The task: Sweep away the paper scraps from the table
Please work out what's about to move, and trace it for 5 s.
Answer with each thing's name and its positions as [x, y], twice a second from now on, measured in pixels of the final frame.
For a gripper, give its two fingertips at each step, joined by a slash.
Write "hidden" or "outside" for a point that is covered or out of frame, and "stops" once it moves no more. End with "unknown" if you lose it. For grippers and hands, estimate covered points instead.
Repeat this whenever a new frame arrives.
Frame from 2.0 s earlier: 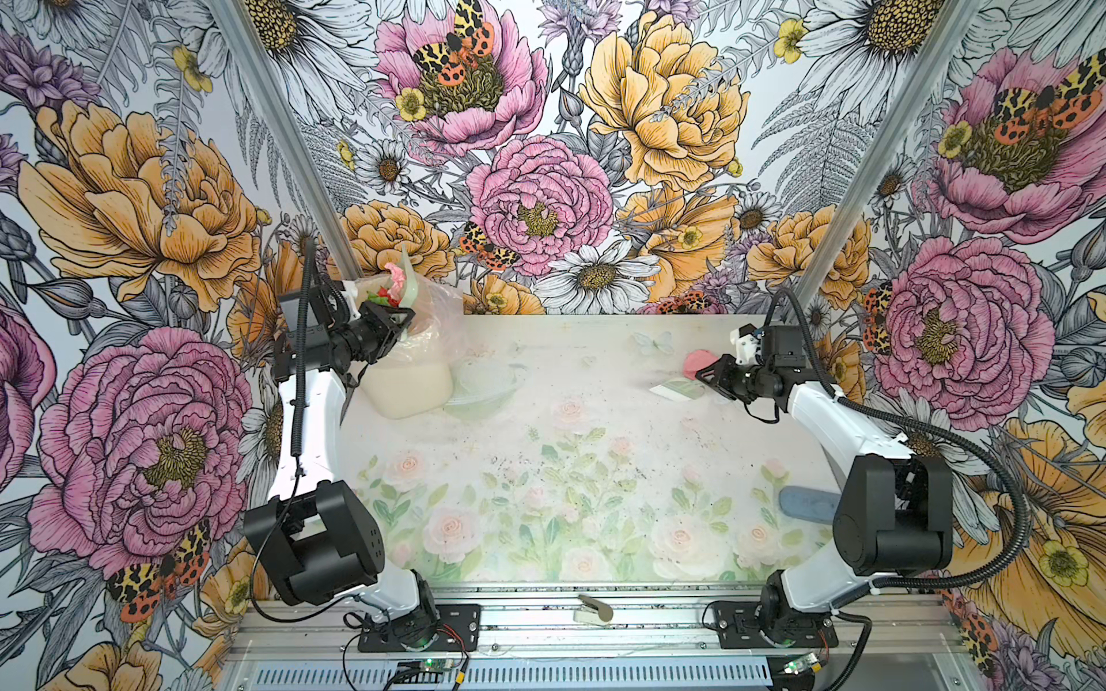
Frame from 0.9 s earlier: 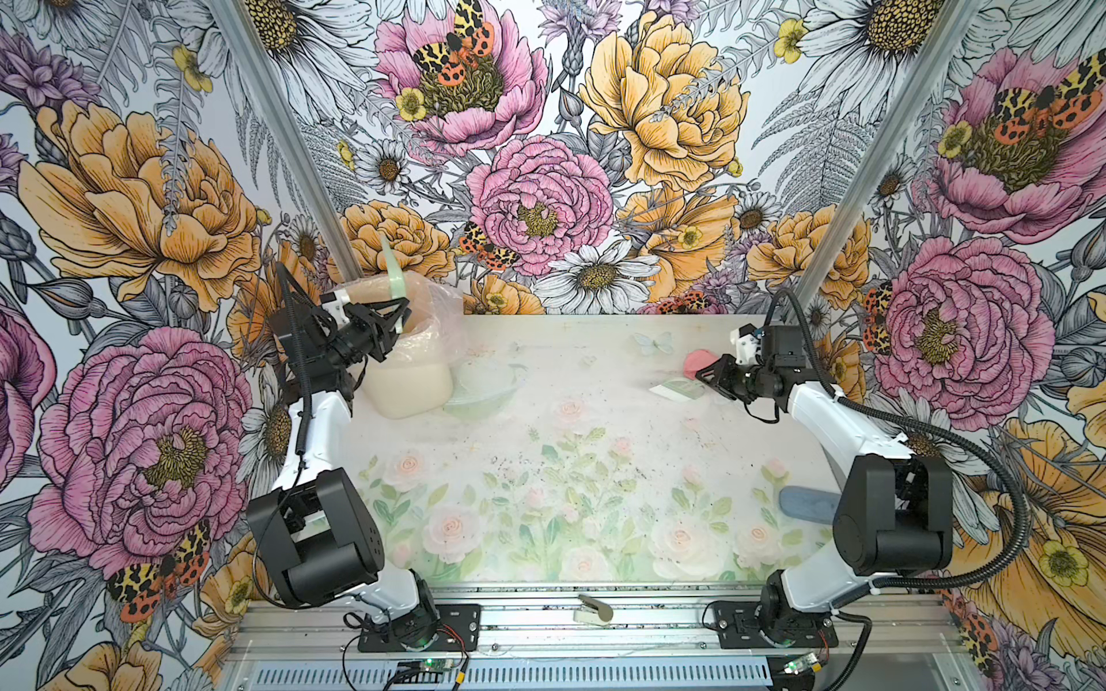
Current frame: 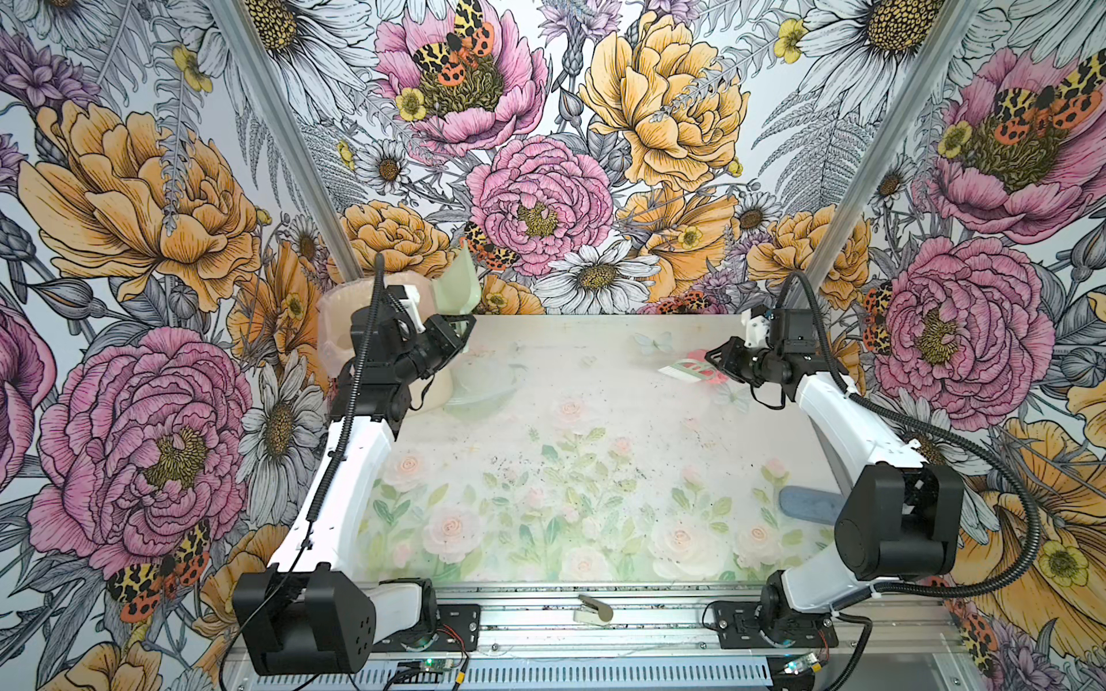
green dustpan: [456, 290] [524, 344] [580, 393] [596, 416] [605, 425] [608, 428] [612, 430] stops
green hand brush: [689, 368] [715, 358] [742, 349] [733, 353] [710, 368] [690, 377] [701, 365] [705, 364] [680, 385] [681, 375] [676, 373]
pink crumpled paper scrap: [703, 365] [703, 365] [703, 365] [703, 365] [702, 365] [691, 374] [687, 377] [684, 378] [652, 394] [633, 403] [633, 404]
robot's left gripper: [470, 325]/[474, 320] [539, 374]/[546, 373] [561, 424]/[568, 425] [574, 442]/[581, 444] [581, 450]/[589, 453] [583, 453]/[591, 456] [591, 460]/[598, 463] [598, 461]/[605, 465] stops
robot's right gripper: [708, 356]/[714, 359] [735, 351]/[742, 355] [758, 334]/[765, 339] [743, 345]/[750, 350] [720, 353]/[728, 357] [698, 369]/[705, 372] [719, 335]/[726, 338] [717, 348]/[725, 351] [682, 377]/[689, 379] [681, 363]/[689, 365] [678, 367]/[686, 369]

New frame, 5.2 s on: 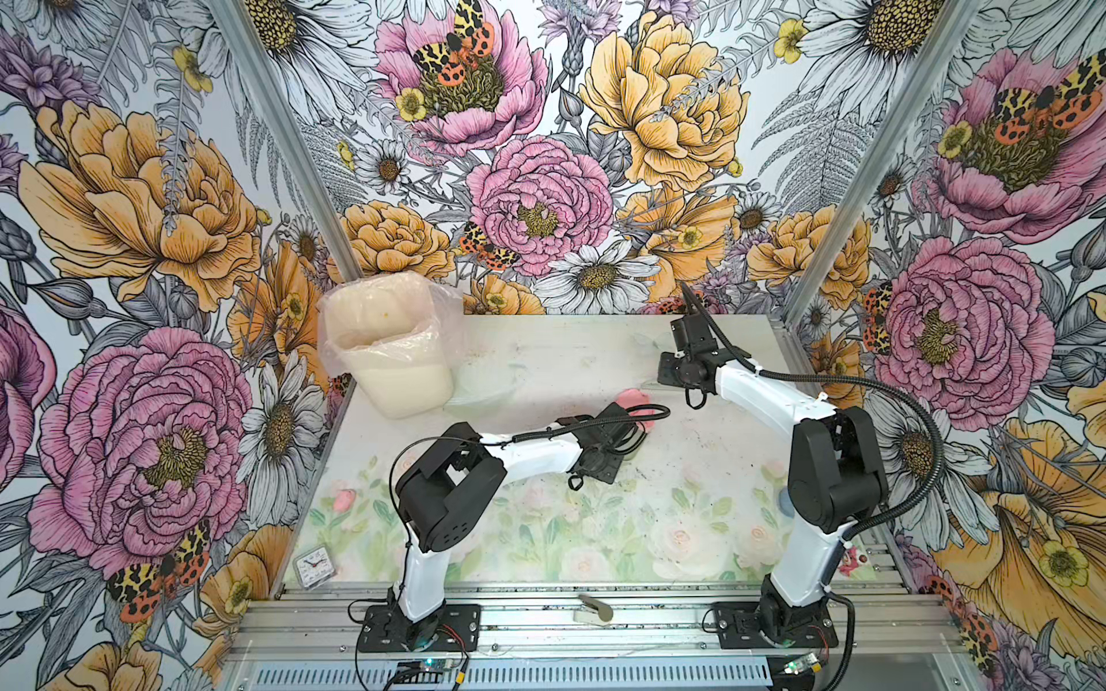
green dustpan: [617, 432] [617, 432] [617, 431] [614, 423] [601, 392] [540, 341] [474, 306] [430, 297] [406, 288] stops
green hand brush: [665, 382] [657, 406] [673, 409] [697, 392] [700, 392] [700, 392] [698, 395] stops
pink crumpled paper scrap: [633, 404] [626, 428] [624, 429] [621, 419] [612, 385] [547, 331] [475, 296] [429, 290] [404, 282] [399, 280] [392, 276]
robot's left gripper: [599, 463]/[606, 467] [599, 463]/[607, 467] [599, 464]/[607, 467] [597, 448]/[605, 451] [582, 415]/[590, 418] [535, 369]/[544, 371] [462, 343]/[471, 342] [429, 337]/[437, 334] [416, 325]/[421, 320] [415, 321]/[419, 316] [415, 317]/[416, 311]
robot's right gripper: [668, 371]/[675, 372] [657, 398]/[665, 398] [669, 404]/[677, 404] [700, 380]/[709, 381] [710, 380]/[719, 382] [709, 382]/[718, 384] stops

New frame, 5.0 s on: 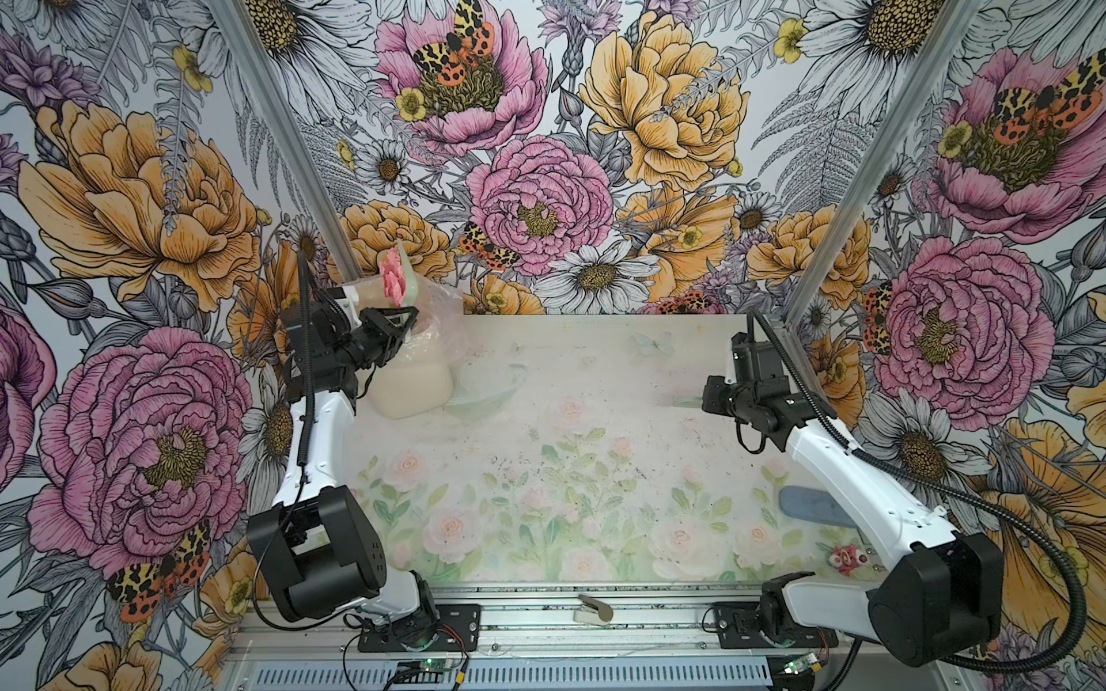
green dustpan: [404, 283] [400, 279] [396, 275] [417, 282] [439, 290] [461, 314] [505, 351] [541, 379] [572, 389] [589, 396] [594, 402]
green hand brush: [696, 401] [696, 399] [696, 397] [696, 397] [696, 396] [698, 396] [702, 392] [702, 379] [698, 378] [694, 389] [691, 406]
robot's left gripper: [415, 317]/[416, 311] [419, 314]/[419, 308] [417, 304]/[413, 299] [412, 300]/[408, 295] [430, 310]/[430, 305] [472, 348]/[477, 345] [512, 390]/[519, 387] [540, 422]/[548, 419] [569, 424]/[577, 422] [590, 427]/[597, 425] [596, 428]/[604, 426]
robot's right gripper: [707, 391]/[716, 392] [708, 388]/[716, 389] [707, 387]/[716, 388] [707, 387]/[715, 388] [707, 385]/[715, 386] [709, 385]/[718, 386] [716, 384]/[725, 385] [715, 370]/[724, 372] [710, 368]/[718, 369] [702, 378]/[710, 381] [696, 393]/[704, 396]

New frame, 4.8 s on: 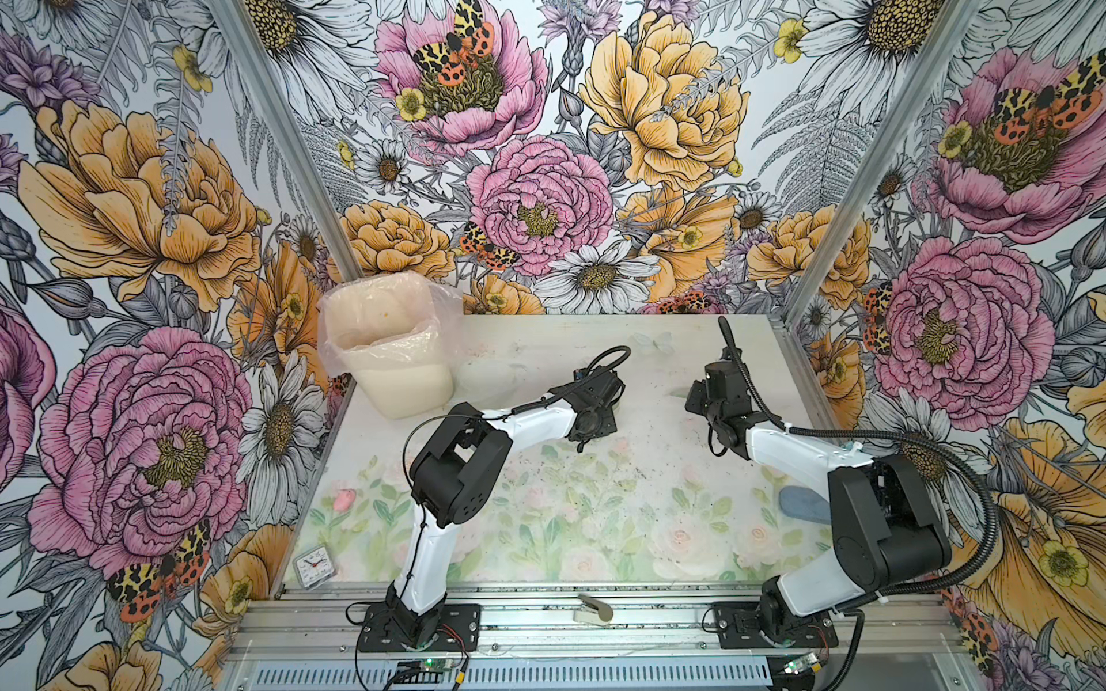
green hand brush: [691, 399] [689, 419] [688, 435] stops
robot's left gripper: [596, 427]/[603, 426] [594, 429]/[607, 427] [593, 426]/[614, 422] [585, 406]/[629, 399] [552, 391]/[602, 397] [490, 400]/[541, 409] [409, 416]/[460, 412] [405, 418]/[452, 412] [412, 414]/[457, 409] [422, 407]/[464, 403] [416, 400]/[458, 395]
robot's right gripper: [700, 388]/[707, 390] [692, 399]/[700, 401] [692, 406]/[701, 409] [693, 410]/[708, 414] [699, 373]/[720, 374] [711, 374]/[734, 374] [729, 384]/[751, 385] [734, 404]/[755, 407] [734, 403]/[761, 407] [726, 400]/[771, 407] [726, 400]/[771, 407]

